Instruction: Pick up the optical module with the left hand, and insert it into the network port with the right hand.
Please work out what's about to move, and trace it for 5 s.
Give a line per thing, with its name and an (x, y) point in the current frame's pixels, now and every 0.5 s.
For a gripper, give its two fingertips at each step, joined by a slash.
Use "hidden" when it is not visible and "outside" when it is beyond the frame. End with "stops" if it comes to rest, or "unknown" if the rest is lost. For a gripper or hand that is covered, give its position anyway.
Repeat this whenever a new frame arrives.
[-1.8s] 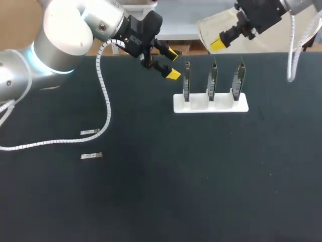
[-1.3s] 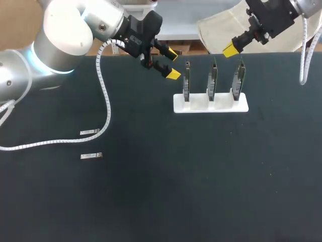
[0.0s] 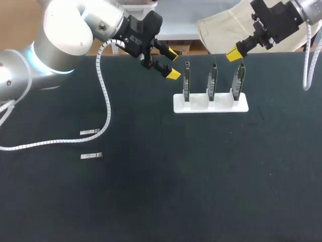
robot's left gripper: (175, 58)/(178, 75) (175, 58)/(178, 75) (176, 58)/(178, 75) (154, 54)/(157, 73) (107, 71)/(108, 91) (89, 84)/(92, 106) (101, 89)/(102, 114) (102, 103)/(105, 124) (93, 115)/(96, 137) (82, 121)/(86, 144) (84, 122)/(88, 144)
robot's right gripper: (228, 58)/(228, 58) (229, 63)/(227, 54) (230, 65)/(227, 52) stops

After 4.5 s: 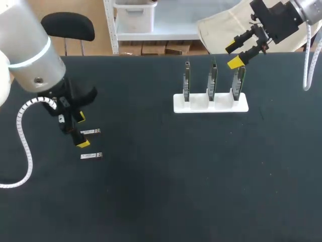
silver optical module: (90, 132) (90, 132) (90, 132) (90, 132) (90, 132) (90, 132) (90, 132) (90, 132) (90, 132) (91, 132) (102, 116)
robot's left gripper: (82, 121)/(86, 144) (84, 122)/(88, 144) (84, 122)/(88, 145) (83, 122)/(86, 145) (86, 122)/(89, 143) (84, 126)/(86, 148) (83, 125)/(85, 147) (84, 126)/(87, 147) (83, 128)/(85, 146) (83, 135)/(83, 139) (93, 123)/(94, 126)

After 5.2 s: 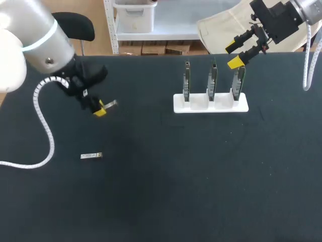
silver optical module: (108, 105) (108, 90) (114, 84) (143, 58) (154, 52) (165, 44) (192, 38) (210, 38) (218, 41) (220, 42) (218, 46)
robot's left gripper: (101, 111)/(102, 114) (101, 97)/(101, 100) (105, 91)/(106, 94) (144, 60)/(145, 64) (150, 59)/(150, 63) (164, 49)/(164, 52) (192, 43)/(192, 47) (208, 44)/(208, 47) (217, 46)/(218, 49) (218, 49)/(219, 52) (215, 53)/(216, 56)

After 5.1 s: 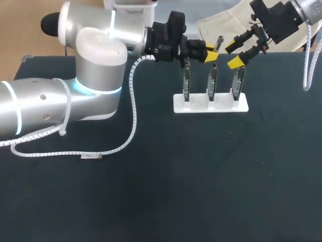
robot's right gripper: (230, 65)/(227, 52) (230, 65)/(227, 52) (230, 65)/(227, 52) (230, 65)/(227, 52) (230, 65)/(227, 52) (230, 65)/(227, 52) (230, 65)/(227, 52) (230, 65)/(227, 52) (230, 65)/(227, 52) (229, 61)/(227, 46) (226, 56)/(224, 40)

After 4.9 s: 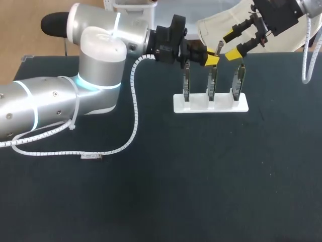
robot's left gripper: (217, 57)/(217, 60) (217, 57)/(217, 60) (217, 57)/(217, 60) (217, 57)/(217, 60) (217, 57)/(217, 60) (217, 57)/(217, 60) (217, 54)/(218, 63) (216, 50)/(218, 68) (217, 48)/(218, 67) (212, 52)/(213, 70) (207, 55)/(209, 71)
robot's right gripper: (227, 56)/(225, 41) (223, 57)/(220, 41) (222, 56)/(219, 40) (222, 55)/(218, 39) (220, 55)/(216, 39) (219, 49)/(218, 44) stops

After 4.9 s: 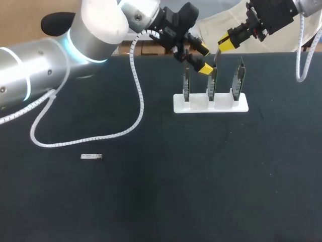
silver optical module: (219, 52) (219, 52) (221, 52) (221, 51) (220, 52) (219, 54) (217, 56) (216, 57) (216, 57) stops
robot's right gripper: (220, 48)/(220, 45) (220, 48)/(220, 45) (221, 46)/(221, 44) (222, 48)/(221, 45) (219, 48)/(218, 45) (218, 50)/(217, 47) (217, 52)/(217, 49) (216, 52)/(215, 49) (216, 53)/(216, 50) stops

